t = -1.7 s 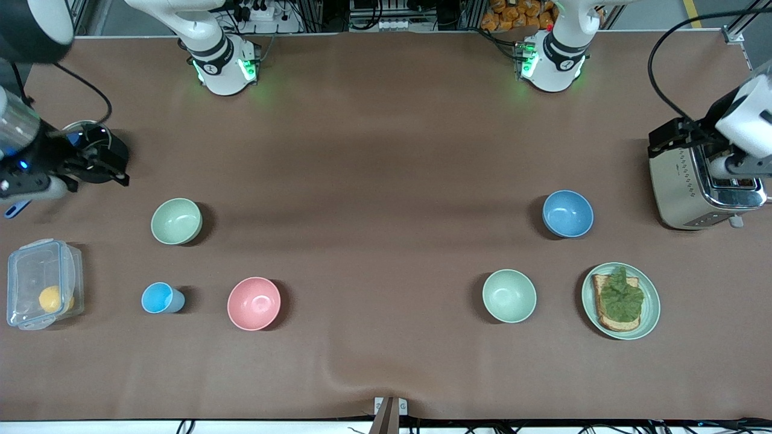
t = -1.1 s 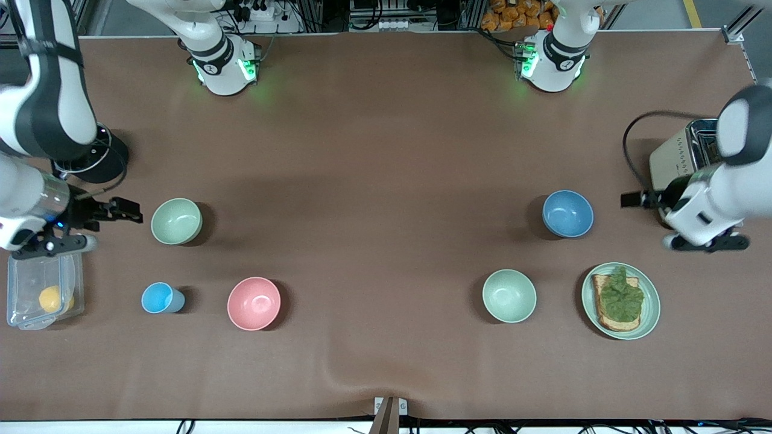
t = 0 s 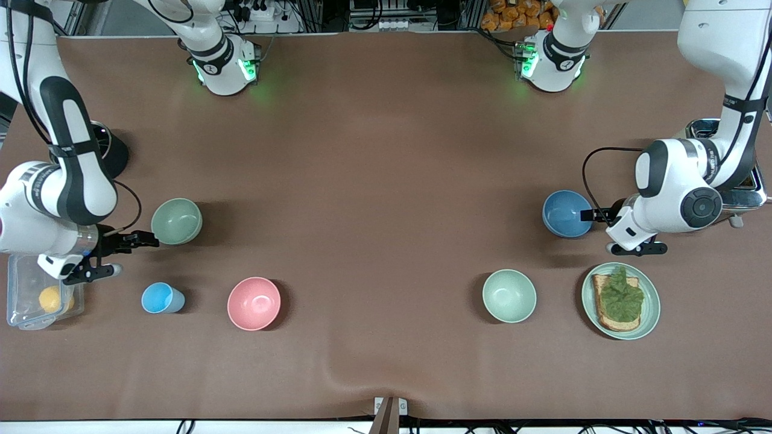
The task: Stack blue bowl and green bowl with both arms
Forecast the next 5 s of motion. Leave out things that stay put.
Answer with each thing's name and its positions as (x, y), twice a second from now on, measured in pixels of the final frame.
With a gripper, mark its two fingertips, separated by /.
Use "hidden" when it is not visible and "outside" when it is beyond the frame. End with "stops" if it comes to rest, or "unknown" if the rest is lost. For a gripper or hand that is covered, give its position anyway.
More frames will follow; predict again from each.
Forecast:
green bowl: (176, 222) (176, 222) (179, 222) (196, 222) (212, 222) (262, 221) (326, 217) (353, 210) (379, 202) (393, 199) (398, 200)
blue bowl: (567, 213) (567, 213) (567, 214) (569, 215) (570, 216) (574, 224) (578, 228) (572, 227) (565, 226) (554, 224) (538, 221)
robot's left gripper: (584, 218)/(617, 216) (583, 216)/(614, 214) (581, 215)/(607, 214) (584, 215)/(598, 215) (589, 216)/(591, 216) (596, 225)/(598, 225) (601, 229)/(603, 229) (600, 230)/(602, 230) (595, 230)/(597, 230) (569, 225)/(571, 225) (550, 220)/(552, 220)
robot's right gripper: (130, 249)/(156, 243) (144, 245)/(166, 236) (156, 239)/(164, 236) (166, 232)/(167, 232) (191, 222)/(192, 222) (244, 214)/(245, 214) (308, 207)/(310, 208) (354, 199)/(355, 200) (369, 193)/(370, 194) (379, 187)/(380, 188) (385, 190)/(386, 191)

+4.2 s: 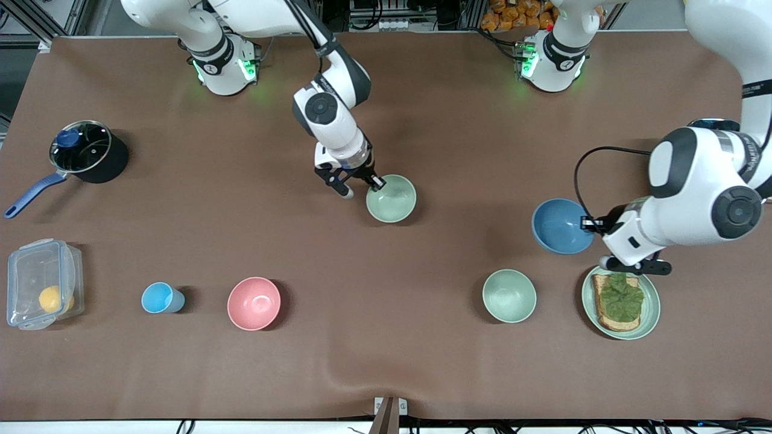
blue bowl: (562, 225) (546, 222) (530, 219) (510, 214) (487, 207) (464, 201) (455, 204) (441, 197) (428, 194) (412, 196) (405, 200)
robot's left gripper: (585, 229)/(587, 229) (558, 222)/(560, 222) (548, 220)/(550, 219) (537, 216)/(539, 216) (507, 204)/(508, 204) (486, 197)/(488, 197) (477, 202)/(479, 202) (462, 194)/(464, 194) (451, 191)/(453, 190) (432, 192)/(434, 192) (423, 195)/(425, 195)
robot's right gripper: (375, 189)/(376, 189) (382, 188)/(383, 189) (386, 191)/(387, 192) (379, 188)/(391, 200) (372, 186)/(388, 207) (357, 187)/(365, 215) (360, 191)/(363, 220) (371, 195)/(372, 223) stops

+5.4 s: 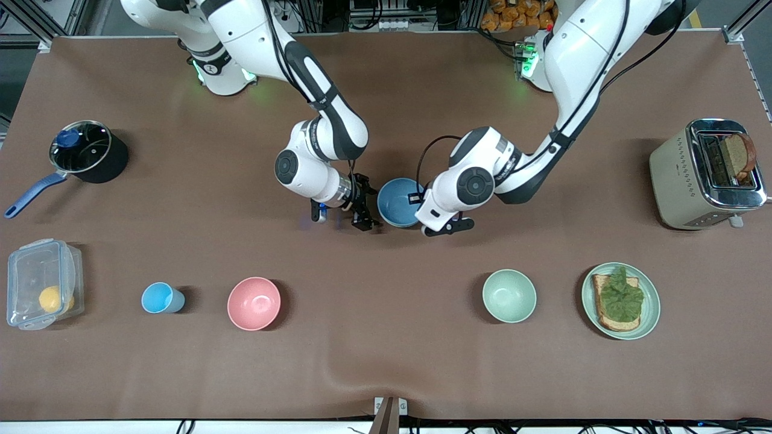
robot's left gripper: (421, 198)/(423, 197) (415, 197)/(424, 195) (409, 210)/(440, 204) (467, 210)/(503, 198) (521, 199)/(558, 181) (561, 193)/(598, 172) (598, 190)/(641, 175) (634, 187)/(681, 179) (632, 176)/(680, 169) (631, 172)/(679, 165) (634, 168)/(682, 161)
robot's right gripper: (375, 194)/(376, 223) (375, 194)/(377, 223) (375, 194)/(377, 223) (359, 195)/(365, 223) (308, 188)/(319, 217) (264, 186)/(281, 214) (231, 187)/(253, 214) (182, 196)/(209, 220) (140, 193)/(173, 213) (76, 176)/(119, 184) (71, 171)/(115, 176)

